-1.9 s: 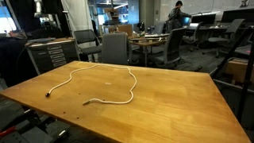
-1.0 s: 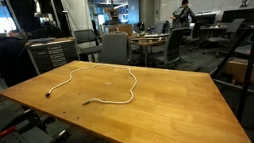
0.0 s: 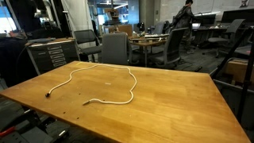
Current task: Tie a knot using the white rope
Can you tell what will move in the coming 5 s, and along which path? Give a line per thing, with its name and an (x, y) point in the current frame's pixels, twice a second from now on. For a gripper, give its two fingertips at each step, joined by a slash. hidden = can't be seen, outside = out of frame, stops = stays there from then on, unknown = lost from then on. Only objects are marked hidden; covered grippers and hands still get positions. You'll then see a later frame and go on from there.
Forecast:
white rope: (101, 83) (101, 83) (101, 83) (101, 83) (101, 83) (101, 83) (101, 83) (101, 83) (101, 83) (102, 83) (106, 84)
gripper: outside/(44, 9) (83, 1)/(65, 5) (85, 25)/(68, 30) (80, 35)/(64, 36) (74, 60)/(61, 60) (73, 71)/(60, 73) (71, 78)/(59, 79) (69, 82)/(57, 83) (67, 85)/(61, 85) (65, 84)/(65, 84) (77, 86)/(77, 86)

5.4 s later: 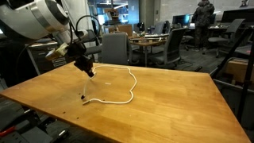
white rope: (109, 85) (111, 94) (114, 99) (116, 100) (114, 99) stops
gripper: (92, 76)/(91, 76) (112, 79)/(111, 79) (120, 92)/(119, 93) (117, 91)/(110, 93) (92, 69)/(85, 68) (88, 75)/(82, 72) (80, 83)/(75, 78) (74, 89)/(73, 84) (78, 89)/(73, 85) (79, 91)/(73, 88) (79, 91)/(73, 88)

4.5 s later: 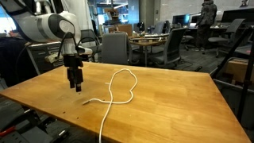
white rope: (114, 99) (114, 99) (114, 99) (114, 99) (114, 99) (114, 98) (114, 97) (113, 94) (113, 91) stops
gripper: (79, 91)/(73, 88) (79, 91)/(73, 88) (82, 91)/(77, 87) (85, 95)/(81, 89) (90, 102)/(87, 93) (94, 101)/(91, 95) (92, 95)/(91, 94) (98, 75)/(97, 74) (106, 55)/(105, 55) (111, 58)/(110, 58) (115, 60)/(114, 60)

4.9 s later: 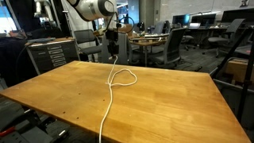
gripper: (115, 60)/(114, 60) (114, 58)/(112, 57) (100, 58)/(95, 58) (97, 66)/(90, 67) (97, 60)/(87, 61) (100, 60)/(87, 60) (100, 67)/(82, 68) (94, 85)/(72, 87) (96, 89)/(74, 90) (114, 96)/(93, 99) (114, 104)/(94, 106)

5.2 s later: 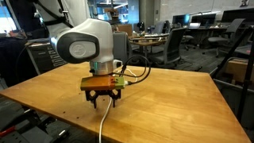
white rope: (114, 94) (113, 94) (109, 94) (101, 87) (92, 77) (101, 78) (110, 78) (113, 80) (115, 85) (116, 87) (116, 87)
gripper: (113, 106)/(96, 107) (111, 106)/(105, 107) (107, 102)/(106, 102) (97, 72)/(97, 72) (82, 42)/(82, 42) (108, 29)/(108, 29) (119, 54)/(119, 54) (115, 73)/(114, 73) (117, 77)/(108, 76) (102, 79)/(87, 74) (104, 78)/(88, 74)

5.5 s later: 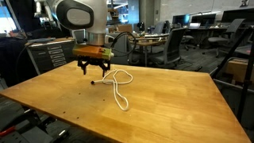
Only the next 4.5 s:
gripper: (103, 76)/(86, 75) (102, 96)/(85, 92) (101, 93)/(85, 90) (101, 78)/(87, 76) (103, 85)/(91, 82) (98, 85)/(92, 84) (90, 87)/(89, 87) (89, 93)/(87, 93) (93, 94)/(85, 94) (98, 74)/(83, 78)

